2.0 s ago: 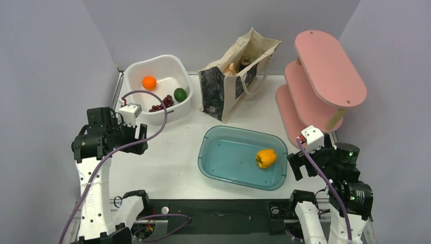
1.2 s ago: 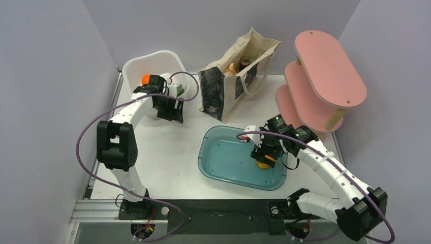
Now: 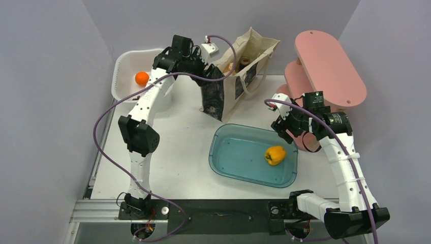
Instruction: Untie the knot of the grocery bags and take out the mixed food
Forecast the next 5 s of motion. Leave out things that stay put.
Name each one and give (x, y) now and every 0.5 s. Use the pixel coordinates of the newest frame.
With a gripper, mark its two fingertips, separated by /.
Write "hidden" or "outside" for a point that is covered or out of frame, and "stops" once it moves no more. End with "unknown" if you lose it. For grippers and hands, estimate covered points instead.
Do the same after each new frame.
canvas tote bag: (236, 75) (236, 75) (236, 75) (230, 78) (178, 110) (169, 112) (168, 111) (168, 111) (167, 110) stops
drink can: (244, 63) (244, 63) (244, 63) (241, 65) (192, 97) (192, 98) hidden hidden hidden hidden hidden
peach plastic grocery bag: (230, 75) (230, 75) (230, 75) (224, 75) (166, 115) (159, 116) (159, 115) (158, 114) (158, 113) (156, 96) (155, 79)
robot's left gripper: (203, 72)/(211, 82) (176, 79)/(177, 81) (197, 78)/(204, 84) (198, 84)/(199, 85) (138, 115)/(142, 120) (135, 83)/(143, 91) (162, 105)/(165, 108) (150, 99)/(160, 105) (160, 105)/(161, 106) (149, 59)/(150, 60) (162, 46)/(163, 46)
robot's right gripper: (279, 135)/(289, 120) (266, 125)/(276, 111) (264, 122)/(275, 109) (264, 120)/(275, 107) (258, 125)/(268, 112) (247, 119)/(257, 106) (241, 116)/(251, 103) (241, 115)/(251, 103) (239, 113)/(249, 101) (203, 95)/(214, 78) (159, 84)/(174, 64)

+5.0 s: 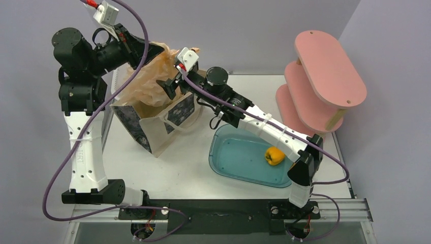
canvas tote bag: (164, 110) (164, 110) (164, 108) (164, 108) (163, 108) (165, 105) (184, 87) (201, 73) stops
peach plastic grocery bag: (155, 78) (162, 62) (220, 26) (229, 72) (243, 96) (248, 105) (249, 114) (234, 117) (192, 126) (172, 136) (178, 145)
robot's left gripper: (163, 46)/(164, 46) (147, 37)/(154, 43) (122, 58)/(135, 60) (160, 105)/(168, 115) (138, 147)/(143, 157) (134, 139)/(141, 145) (178, 105)/(185, 111) (163, 92)/(171, 100) (122, 121)/(134, 122) (117, 123)/(129, 122) (136, 127)/(145, 135)
robot's right gripper: (157, 80)/(172, 61) (171, 48)/(173, 47) (232, 12)/(235, 11) (242, 62)/(244, 61) (253, 83)/(254, 82) (256, 93)/(258, 92) (258, 102)/(260, 101) (244, 101)/(246, 100) (191, 112)/(192, 111) (173, 127)/(173, 125) (180, 137)/(181, 135)

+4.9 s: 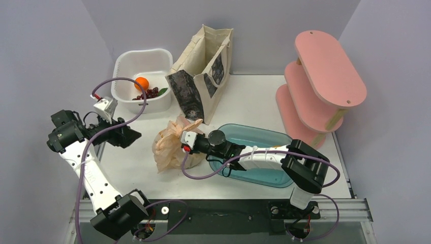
peach plastic grocery bag: (178, 145) (177, 145) (176, 146) (176, 146) (180, 148) (182, 147) (184, 141) stops
robot's left gripper: (130, 127)/(141, 133) (162, 129)/(167, 142) (167, 135)/(168, 136) (151, 132)/(152, 133) (163, 134)/(164, 135) (165, 133)/(166, 134) (162, 132)/(162, 133) (156, 116)/(162, 124) (170, 105)/(176, 113) (171, 122)/(177, 132) (174, 113)/(180, 122)
robot's right gripper: (180, 138)/(181, 136) (178, 137)/(179, 135) (183, 137)/(183, 135) (192, 137)/(194, 125) (185, 136)/(188, 125) (181, 125)/(183, 119) (205, 97)/(206, 96) (202, 108)/(203, 107) (198, 110)/(199, 109) (204, 102)/(205, 101) (200, 107)/(202, 106)

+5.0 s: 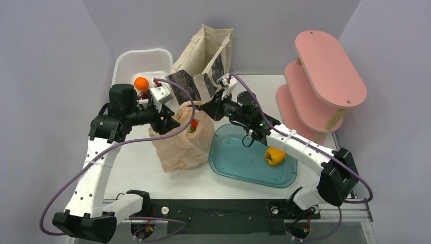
peach plastic grocery bag: (182, 138) (183, 140) (181, 145) (181, 146) (180, 146) (179, 146) (182, 139) (181, 151) (180, 152) (180, 153) (183, 151)
red-orange carrot with green leaves: (194, 125) (192, 124) (192, 128) (191, 131) (193, 130) (195, 128) (180, 122) (179, 139) (178, 139) (178, 138) (183, 137)
robot's left gripper: (174, 114)/(180, 123) (169, 149)/(169, 150) (151, 179)/(151, 180) (161, 145)/(164, 156) (164, 128)/(171, 137) (163, 131)/(168, 135) (168, 107)/(169, 109) (172, 126)/(172, 127) (172, 124)/(173, 125) (174, 124)/(175, 126) (163, 104)/(169, 113)
robot's right gripper: (201, 106)/(202, 106) (205, 102)/(206, 101) (217, 115)/(218, 115) (216, 112)/(218, 111) (215, 106)/(216, 106) (213, 107)/(214, 107) (214, 116)/(215, 115) (217, 126)/(227, 121) (204, 129)/(212, 114) (188, 140)/(194, 121) (187, 109)/(188, 108)

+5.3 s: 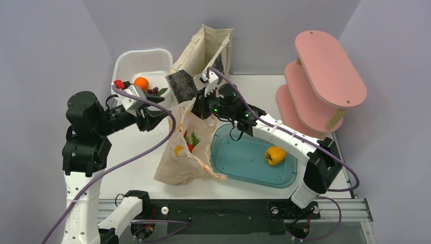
peach plastic grocery bag: (188, 146) (187, 145) (172, 135) (166, 137) (169, 147) (170, 147) (173, 150) (176, 153) (176, 154) (175, 151) (173, 150)
long red chili pepper: (189, 149) (189, 150) hidden hidden (167, 155) (166, 153) hidden hidden (169, 158) stops
red-orange carrot with green leaves: (189, 137) hidden (185, 127) (186, 133) (187, 141) (189, 142) hidden hidden hidden (189, 147) (188, 145)
robot's left gripper: (165, 98)/(172, 109) (206, 132)/(207, 142) (144, 140)/(145, 141) (141, 119)/(143, 123) (170, 152)/(171, 157) (146, 148)/(149, 152) (172, 170)/(171, 181) (169, 159)/(170, 170) (167, 151)/(167, 163) (169, 153)/(169, 155) (175, 145)/(175, 147)
robot's right gripper: (187, 108)/(189, 108) (187, 109)/(188, 109) (195, 114)/(196, 113) (190, 115)/(191, 115) (196, 131)/(197, 131) (198, 137)/(199, 136) (199, 153)/(200, 153) (203, 155)/(204, 154) (205, 155)/(205, 154) (206, 148)/(207, 147) (202, 143)/(203, 143)

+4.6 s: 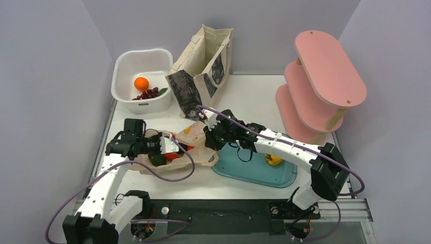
dark green avocado: (157, 158) (157, 158) hidden hidden hidden hidden hidden (170, 144) (159, 111) (157, 94) (151, 79)
robot's left gripper: (169, 146)/(169, 147) (175, 144)/(176, 152) (163, 140)/(169, 155) (166, 161)/(165, 184) (158, 146)/(162, 167) (160, 149)/(159, 169) (163, 152)/(161, 163) (174, 138)/(176, 151) (168, 106)/(175, 114) (173, 94)/(180, 104) (151, 68)/(161, 70)
robot's right gripper: (205, 146)/(206, 145) (202, 143)/(203, 142) (203, 146)/(204, 145) (205, 150)/(205, 149) (204, 151)/(205, 150) (205, 149)/(206, 148) (206, 146)/(207, 144) (204, 145)/(205, 144) (204, 136)/(205, 136) (205, 137)/(206, 137) (203, 134)/(204, 133)

